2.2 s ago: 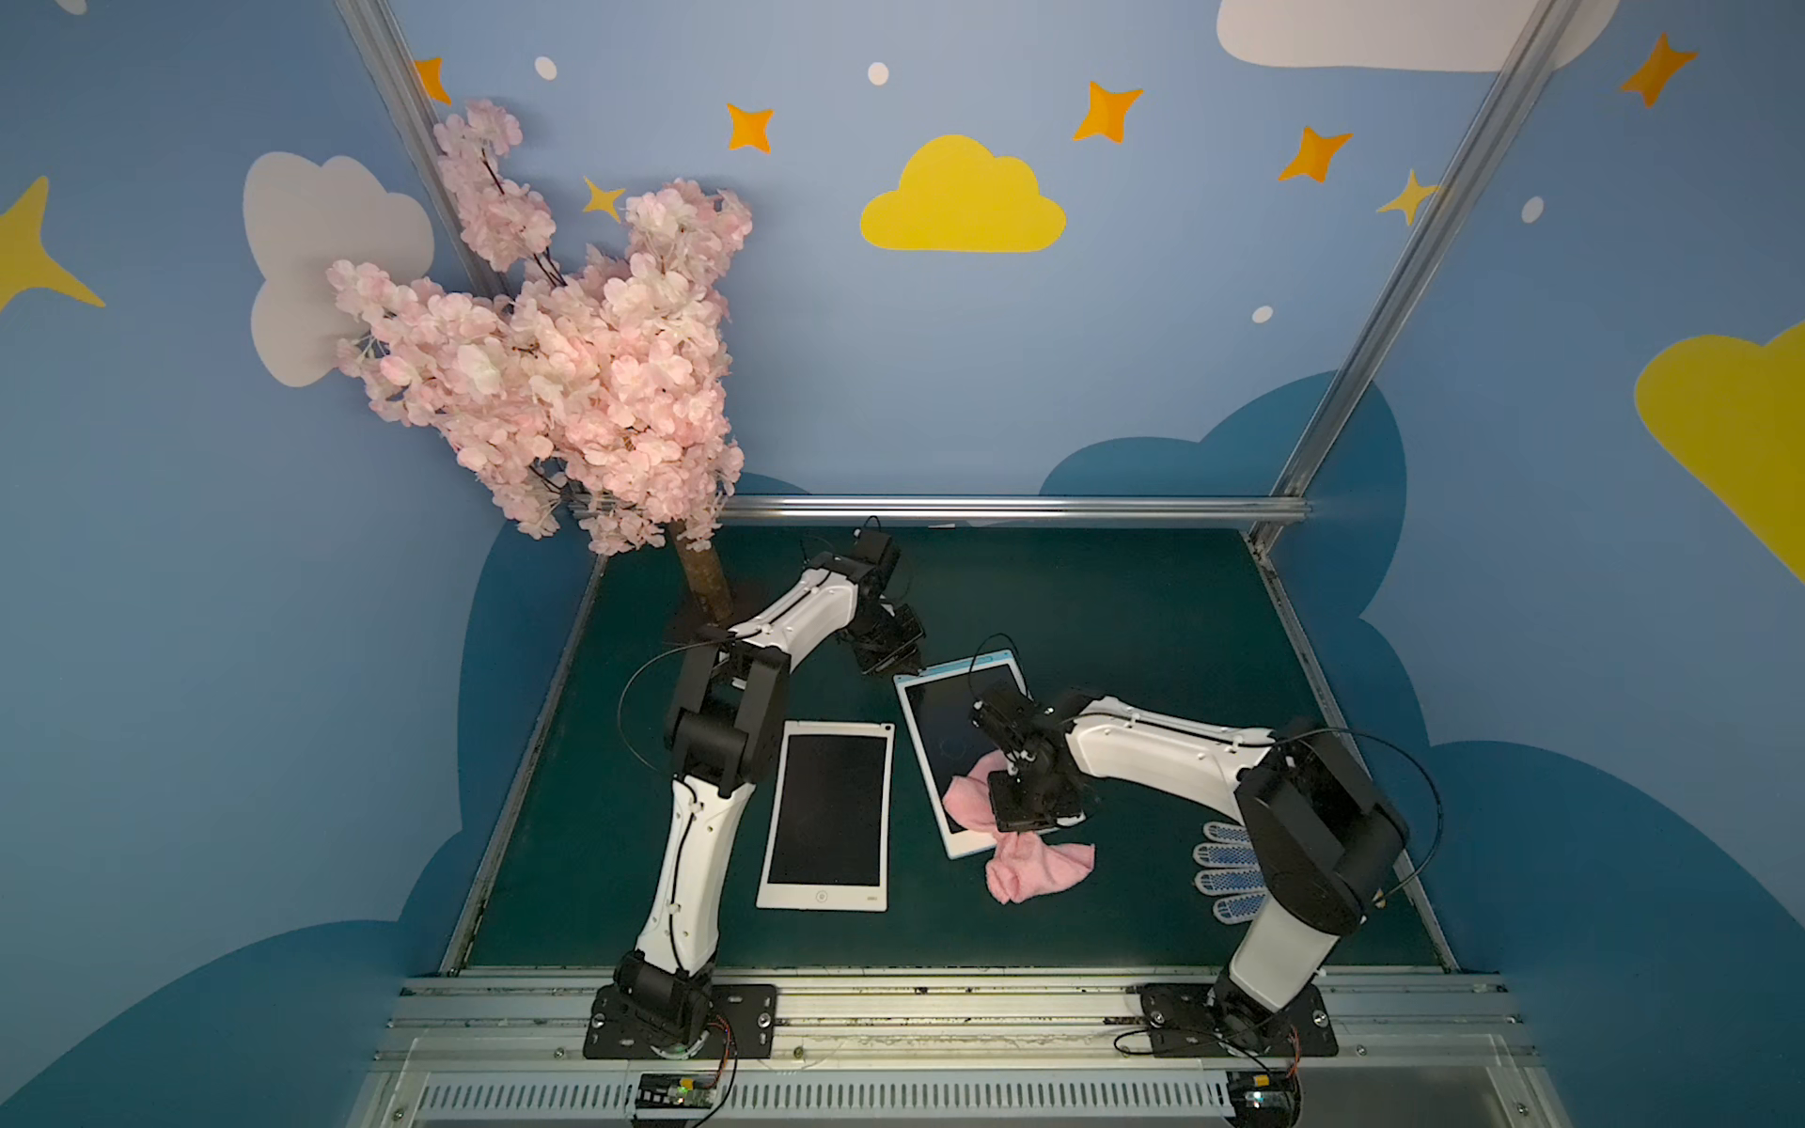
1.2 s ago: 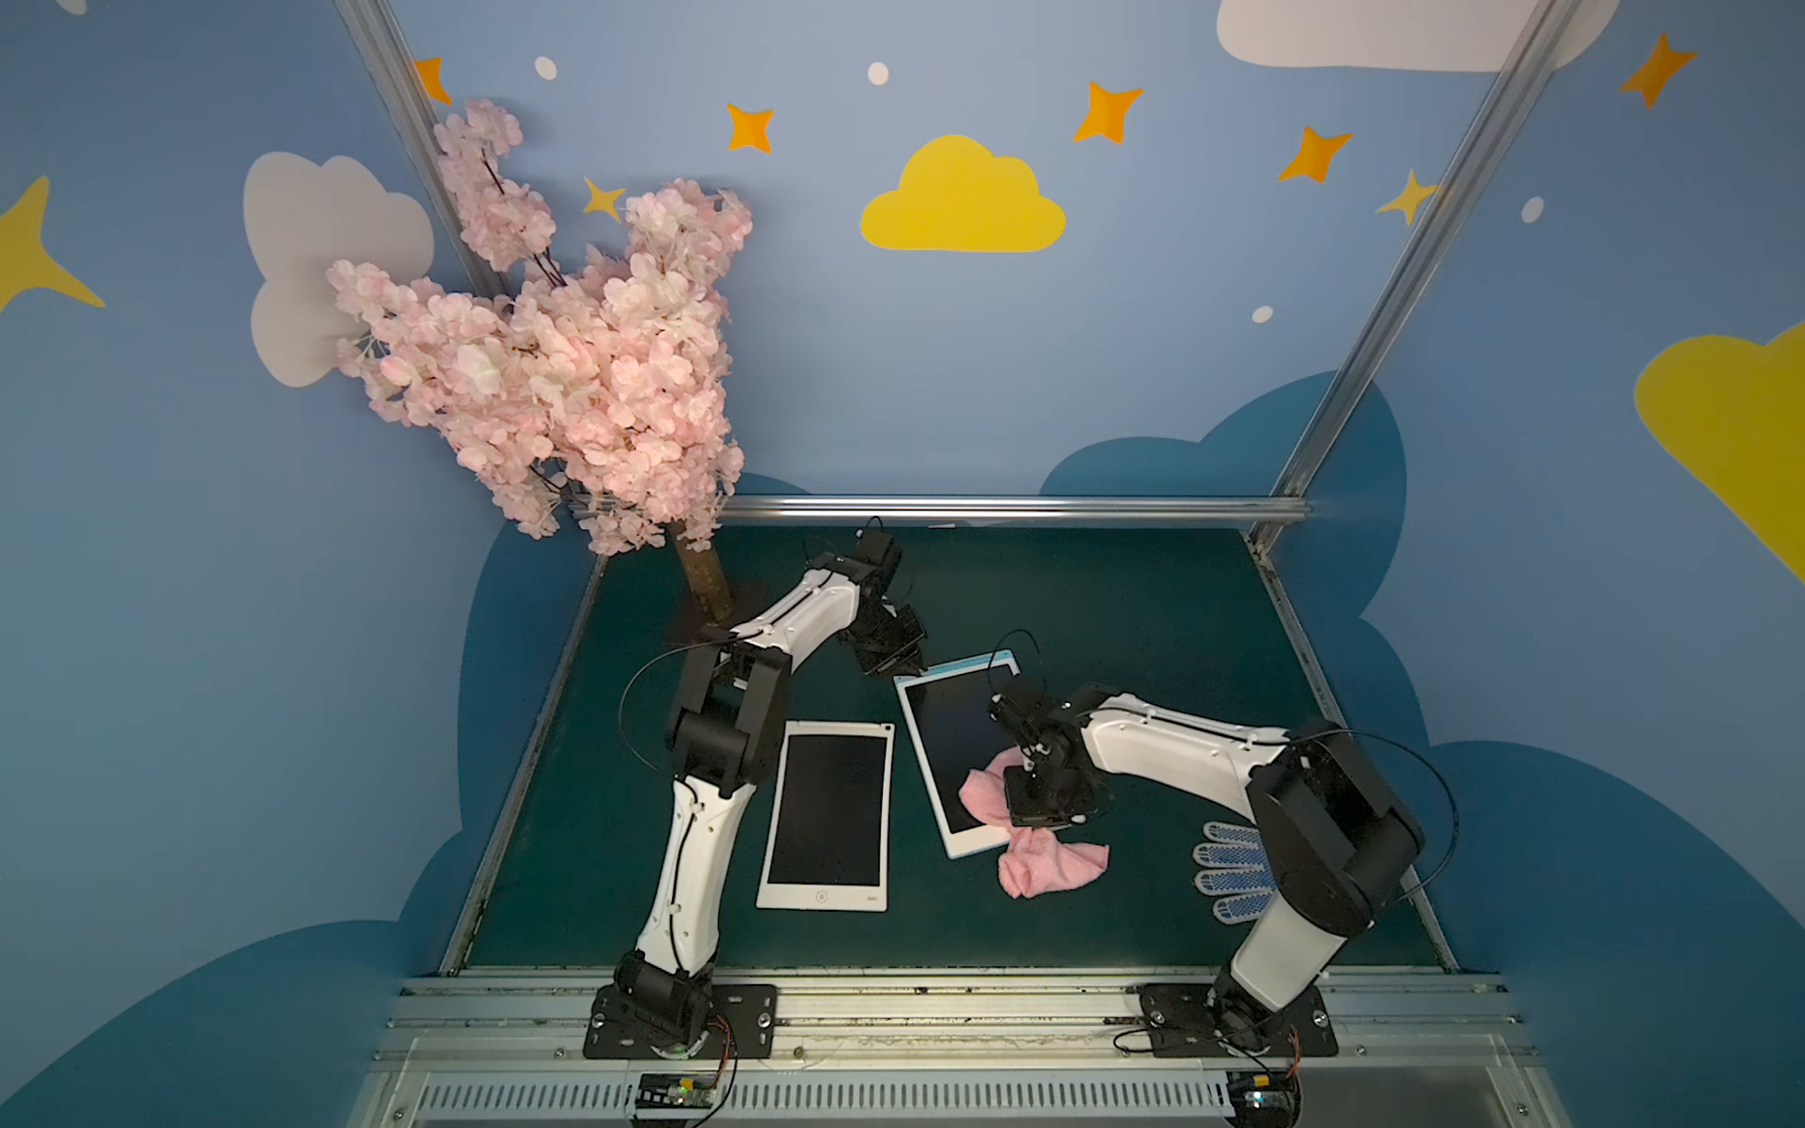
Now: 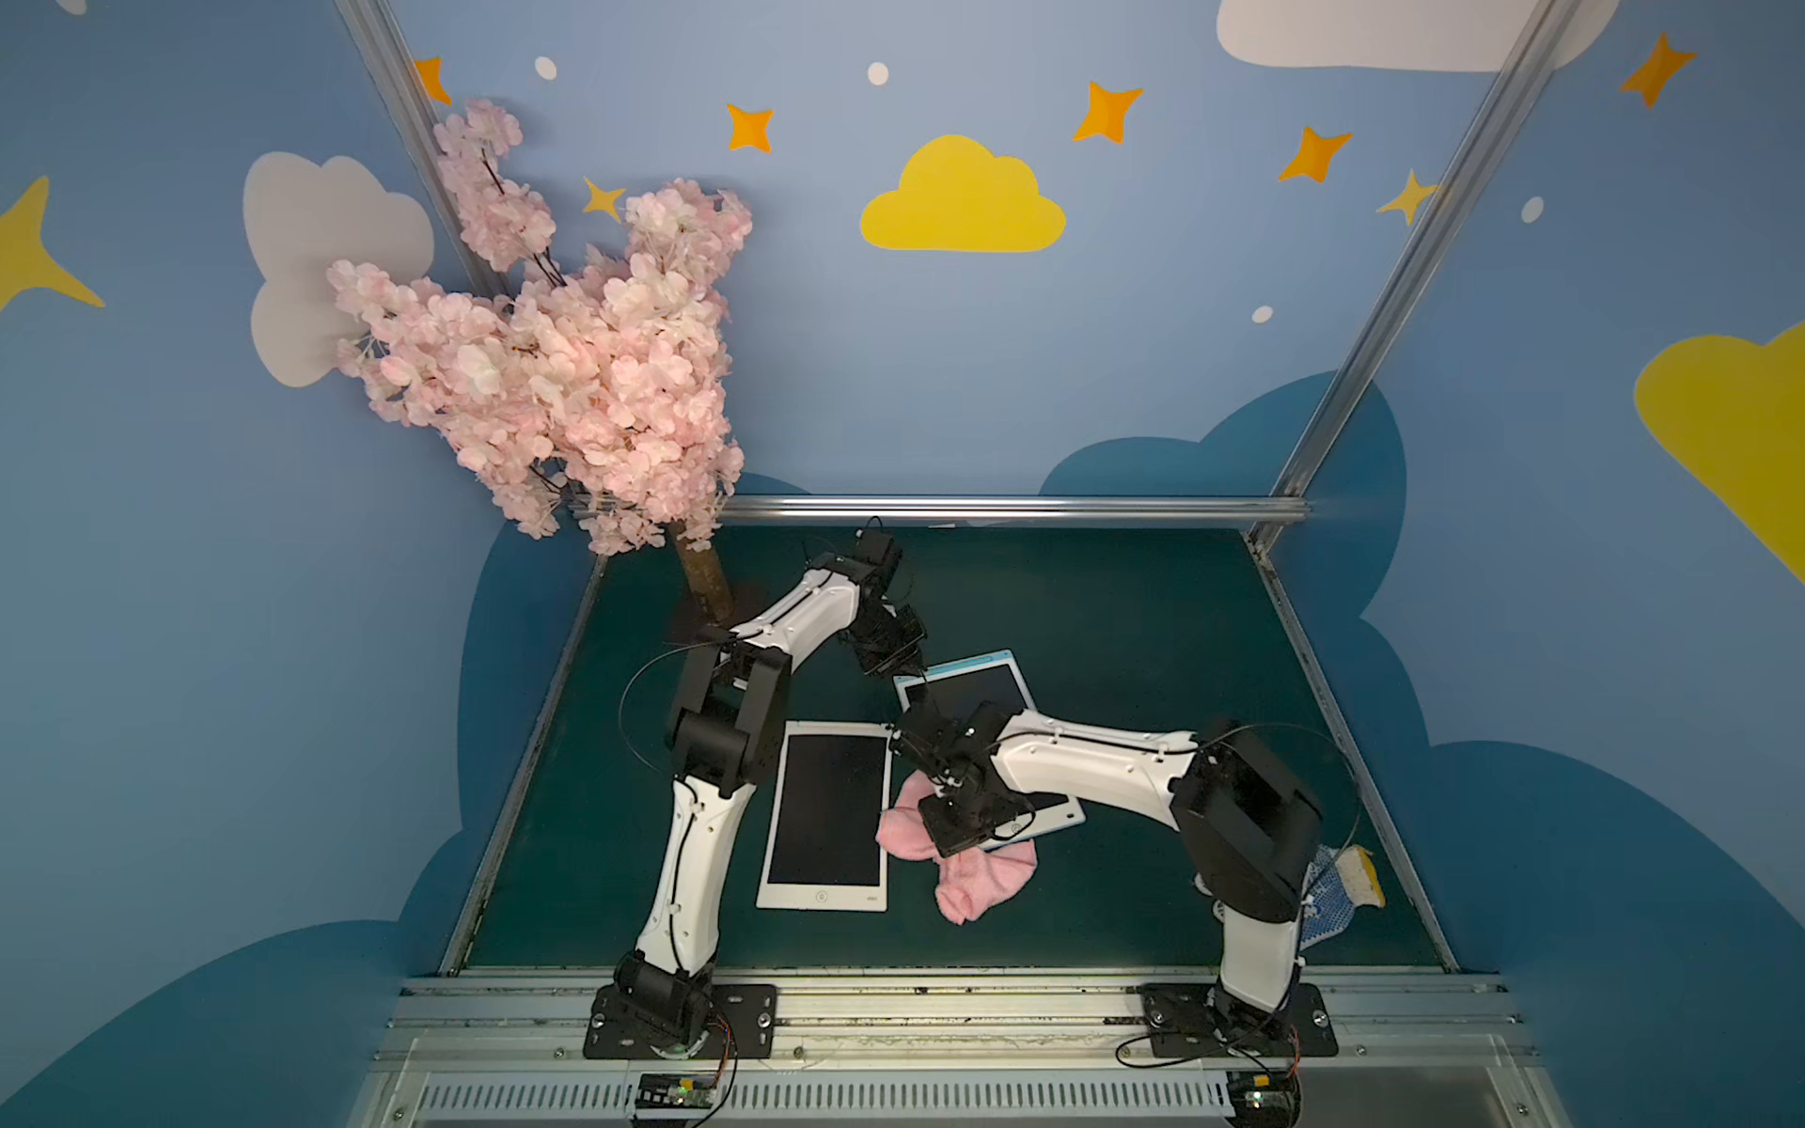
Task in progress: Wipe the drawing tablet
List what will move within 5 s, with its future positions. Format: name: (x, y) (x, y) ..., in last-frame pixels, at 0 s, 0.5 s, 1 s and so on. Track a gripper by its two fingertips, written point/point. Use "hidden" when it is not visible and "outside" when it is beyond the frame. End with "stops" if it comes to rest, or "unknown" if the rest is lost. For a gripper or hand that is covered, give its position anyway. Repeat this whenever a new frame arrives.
pink cloth: (953, 846) (1072, 838) (1038, 815) (985, 787) (978, 763) (1005, 752) (1037, 748) (1053, 743) (1028, 715) (956, 708) (917, 751)
white drawing tablet: (829, 812) (829, 812) (829, 812) (829, 812) (837, 812) (873, 807) (934, 785) (960, 769) stops
blue-edged drawing tablet: (987, 750) (987, 750) (987, 750) (987, 750) (987, 750) (995, 746) (1025, 720) (1046, 700) stops
left gripper: (914, 677)/(925, 668) (908, 693)/(920, 684) (837, 709)/(848, 697) (774, 754)/(784, 739) (786, 766)/(794, 752) (827, 762)/(835, 748) (901, 752)/(910, 738) (919, 721)/(927, 707) (898, 690)/(908, 676) (869, 675)/(880, 660) (860, 671)/(871, 657)
right gripper: (939, 846)/(931, 832) (1061, 835)/(1055, 821) (1029, 813)/(1022, 799) (982, 787)/(975, 773) (978, 763)/(972, 749) (1005, 752)/(999, 738) (1038, 750)/(1033, 736) (1057, 747)/(1052, 733) (1037, 721)/(1030, 708) (969, 708)/(961, 697) (928, 742)/(919, 731)

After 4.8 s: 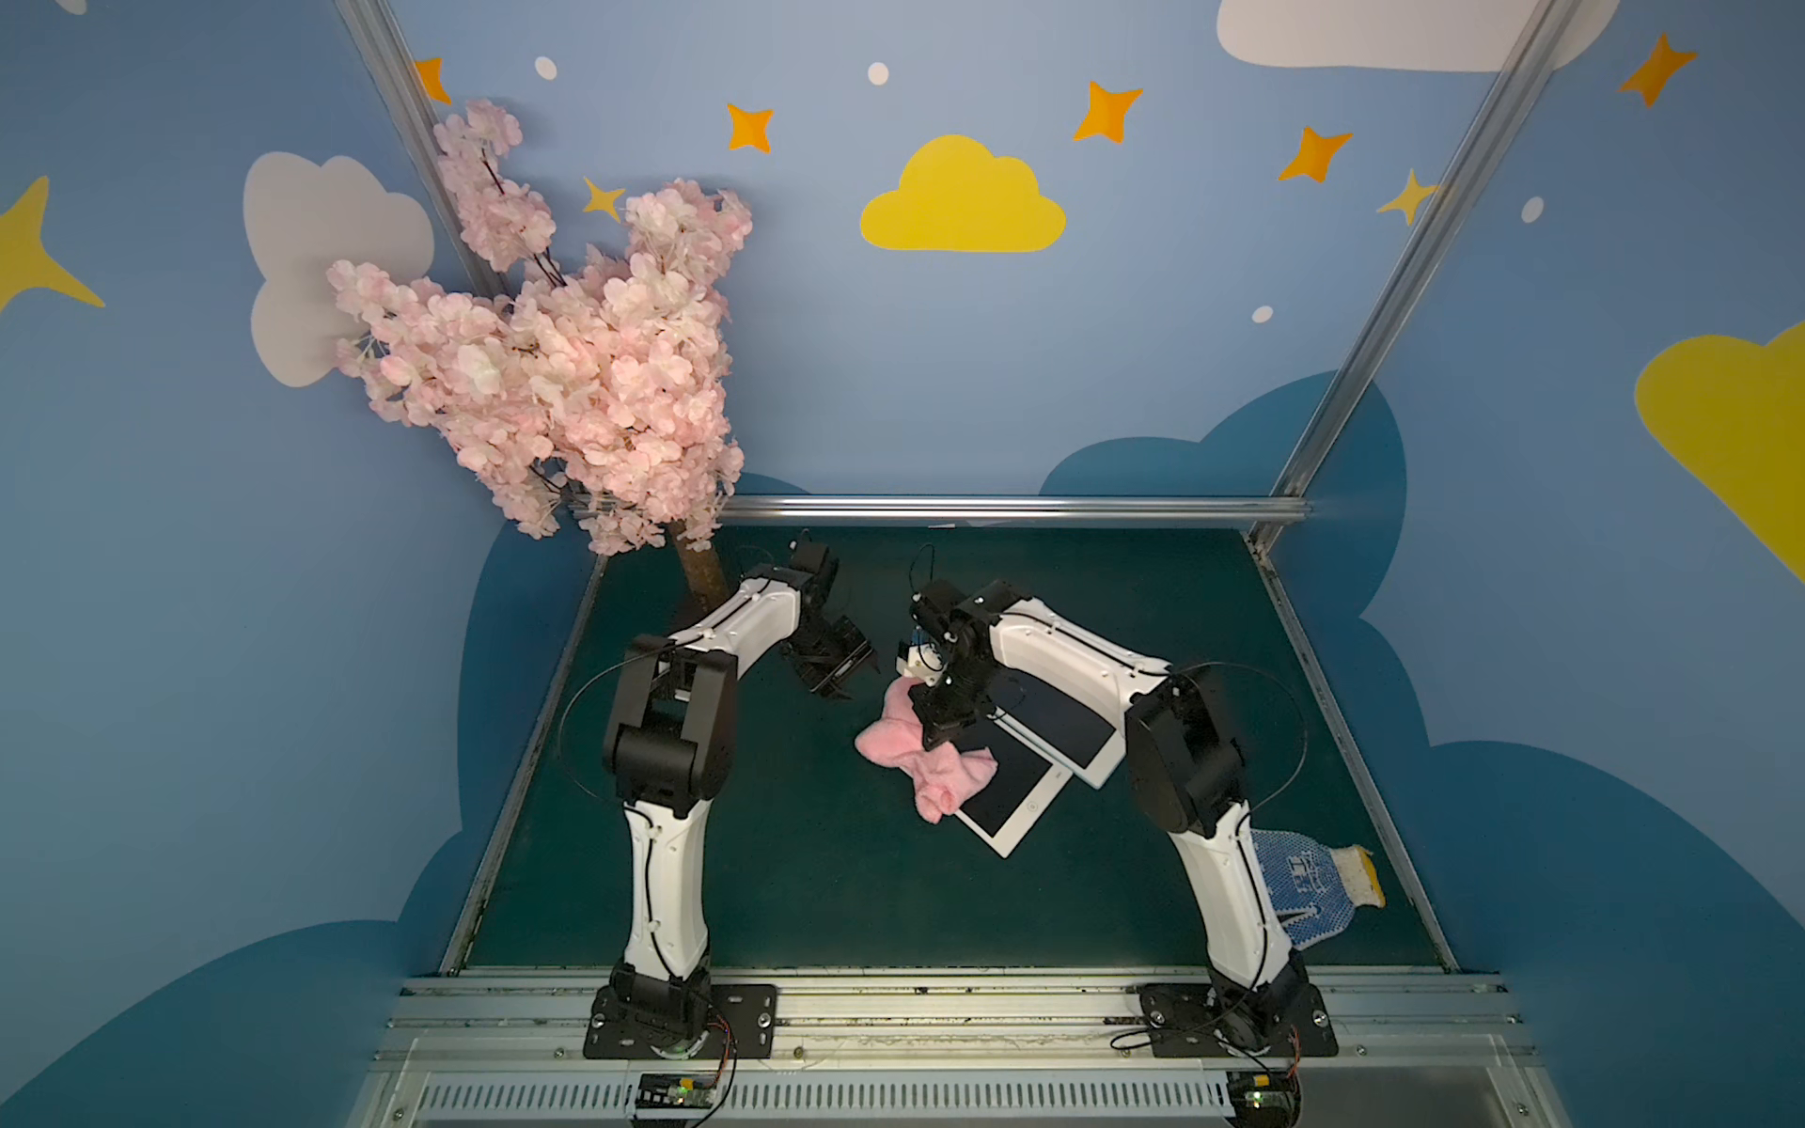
pink cloth: (922, 750) (908, 752) (926, 729) (931, 728) (909, 743) (941, 730) (936, 743) (914, 767) (959, 750) (945, 764) (931, 784)
left gripper: (860, 671)/(871, 657) (860, 671)/(871, 657) (860, 671)/(871, 657) (860, 670)/(871, 656) (861, 668)/(873, 654) (862, 668)/(873, 654) (865, 668)/(876, 654) (877, 668)/(888, 654) (891, 680)/(902, 668) (894, 691)/(905, 680) (890, 702)/(901, 691)

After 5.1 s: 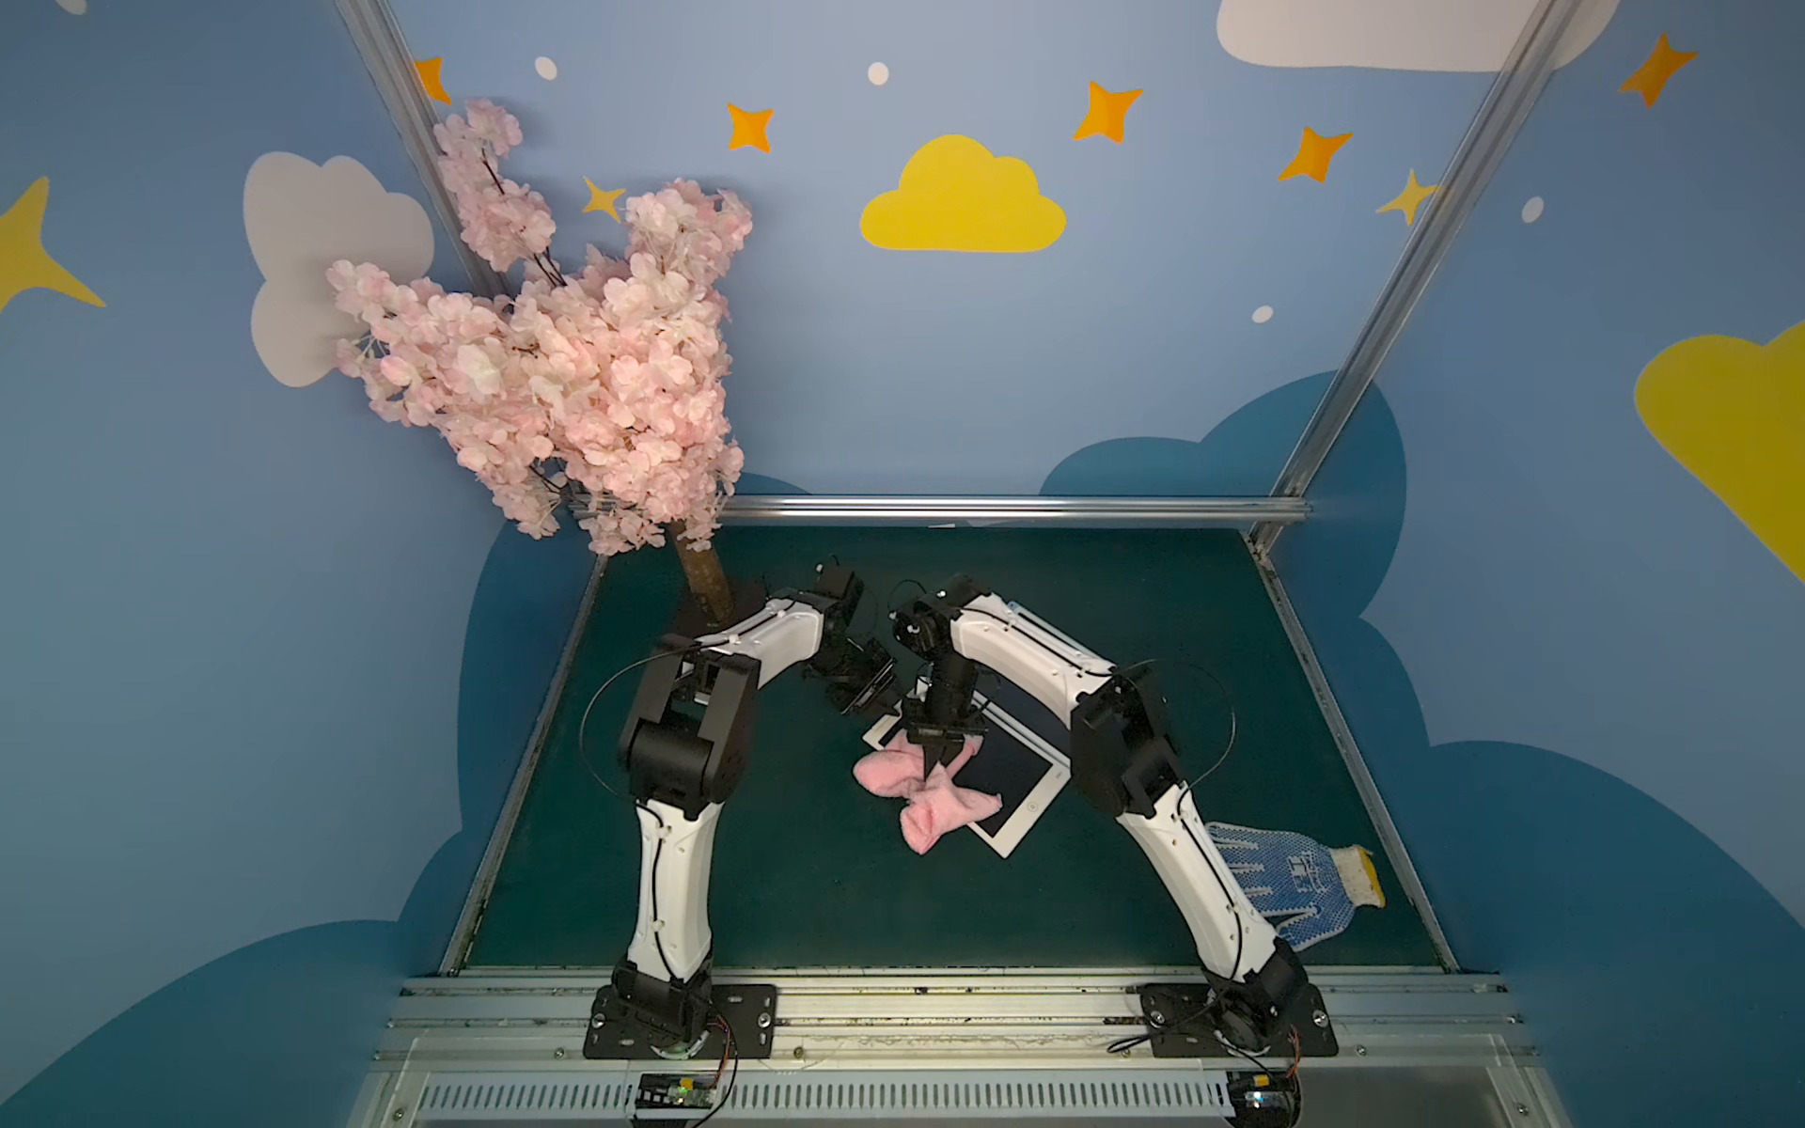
pink cloth: (928, 790) (919, 790) (928, 781) (966, 765) (966, 802) (993, 819) (962, 778) (1027, 784) (967, 729) (986, 753) (1005, 773)
right gripper: (936, 773)/(925, 767) (927, 773)/(916, 767) (937, 764)/(925, 758) (977, 748)/(966, 742) (977, 785)/(966, 779) (1005, 800)/(993, 795) (976, 763)/(965, 757) (1038, 768)/(1027, 762) (979, 715)/(968, 709) (1000, 739)/(988, 733) (1015, 761)/(1004, 755)

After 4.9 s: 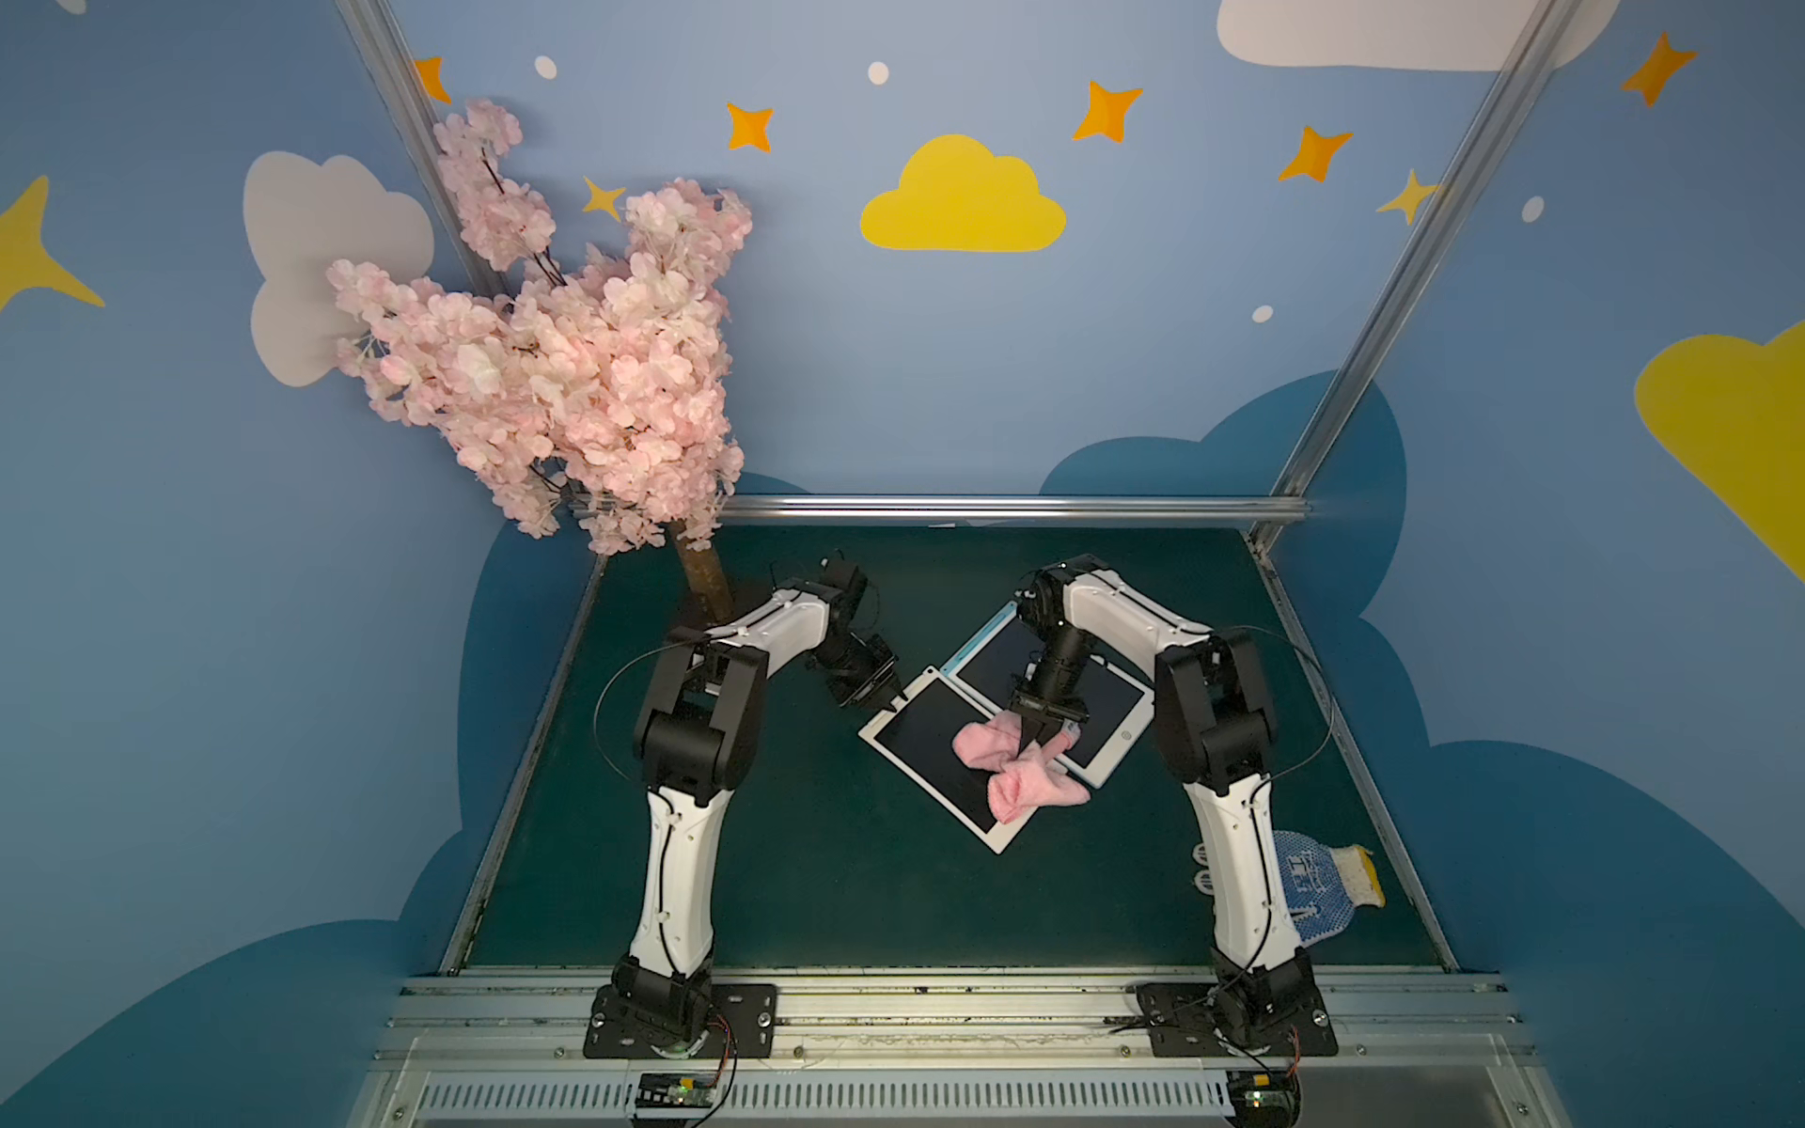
pink cloth: (1024, 761) (953, 807) (1027, 807) (1004, 830) (1032, 817) (1031, 824) (1029, 826) (1024, 815) (1024, 801) stops
right gripper: (1035, 750)/(1024, 744) (962, 790)/(951, 784) (1035, 792)/(1024, 787) (1013, 819)/(1001, 813) (1041, 806)/(1029, 801) (1037, 815)/(1026, 807) (1035, 818)/(1024, 809) (1029, 804)/(1018, 795) stops

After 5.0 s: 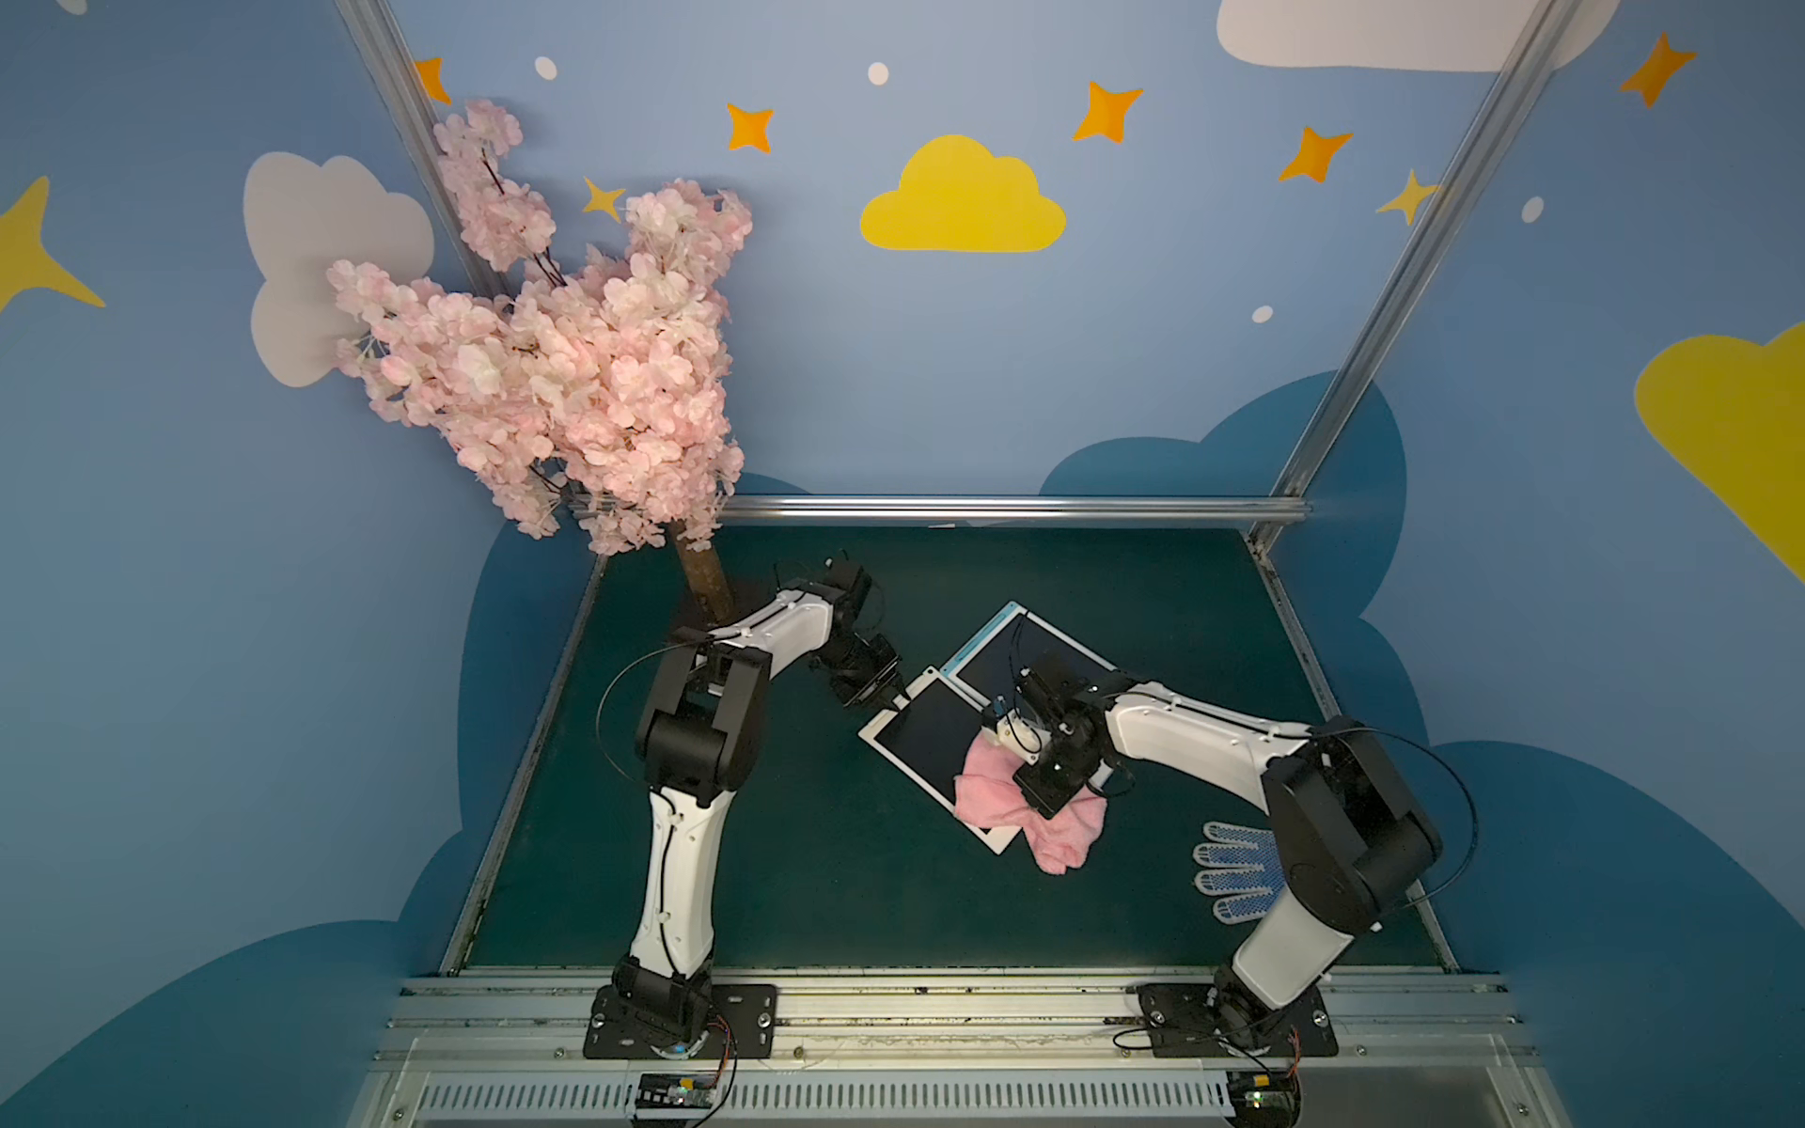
pink cloth: (1032, 798) (1001, 804) (1030, 801) (1056, 777) (1039, 791) (1034, 799) (1039, 797) (1039, 795) (1018, 812) (1004, 824) (1030, 791)
right gripper: (1038, 804)/(1027, 792) (1010, 812)/(1001, 798) (1033, 810)/(1025, 795) (1048, 786)/(1040, 772) (1033, 800)/(1025, 786) (1030, 805)/(1022, 791) (1034, 802)/(1025, 788) (1031, 801)/(1022, 787) (1012, 818)/(1003, 804) (1001, 828)/(993, 814) (1027, 790)/(1019, 776)

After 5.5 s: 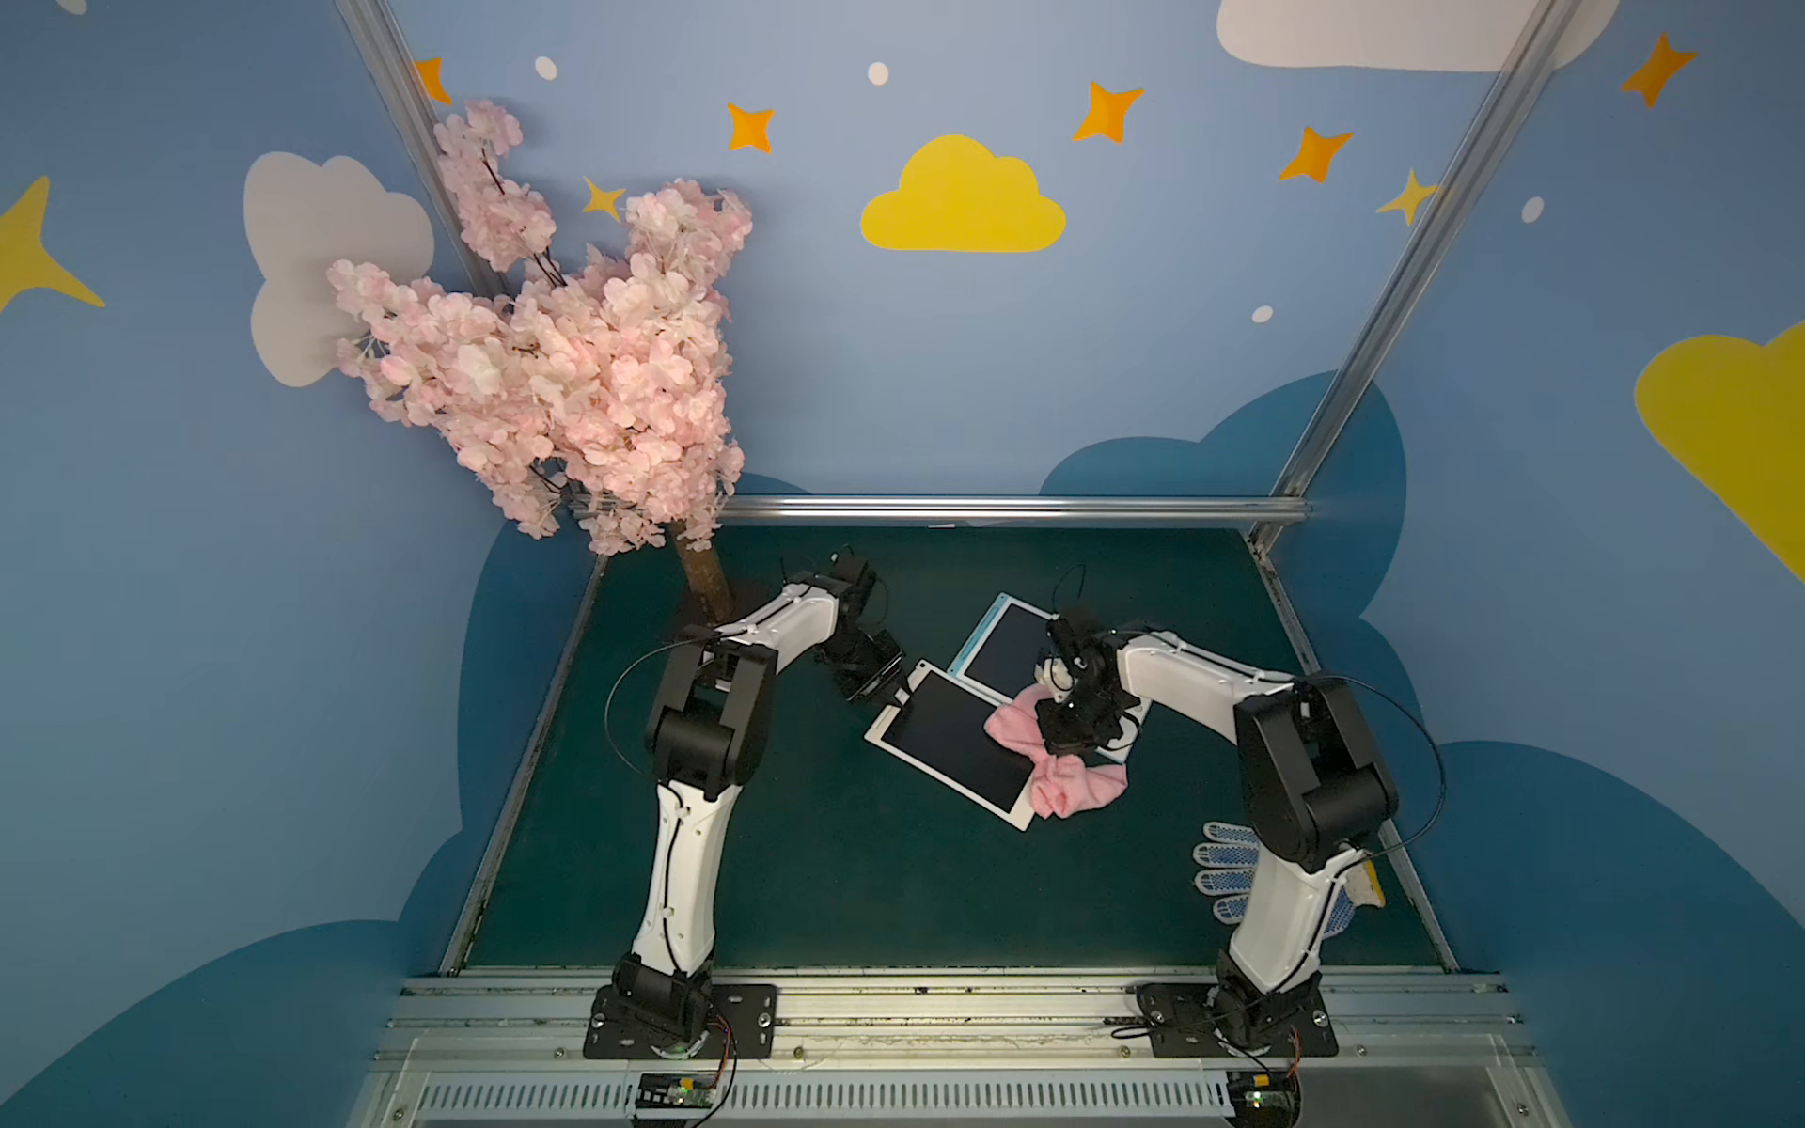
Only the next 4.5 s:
pink cloth: (1058, 756) (1004, 832) (1046, 792) (994, 794) (995, 793) (1084, 766) (1149, 764) (1155, 811) (1133, 831) (1118, 840)
left gripper: (897, 694)/(908, 682) (900, 697)/(911, 685) (900, 697)/(911, 685) (900, 697)/(911, 685) (900, 697)/(911, 685) (899, 695)/(910, 684) (885, 680)/(896, 667) (862, 666)/(873, 652) (849, 675)/(860, 661) (843, 680)/(854, 666)
right gripper: (1055, 750)/(1046, 736) (1001, 829)/(993, 815) (1046, 787)/(1038, 773) (994, 789)/(986, 775) (996, 786)/(989, 772) (1089, 764)/(1083, 750) (1152, 765)/(1146, 751) (1157, 807)/(1153, 792) (1135, 824)/(1134, 808) (1117, 832)/(1125, 786)

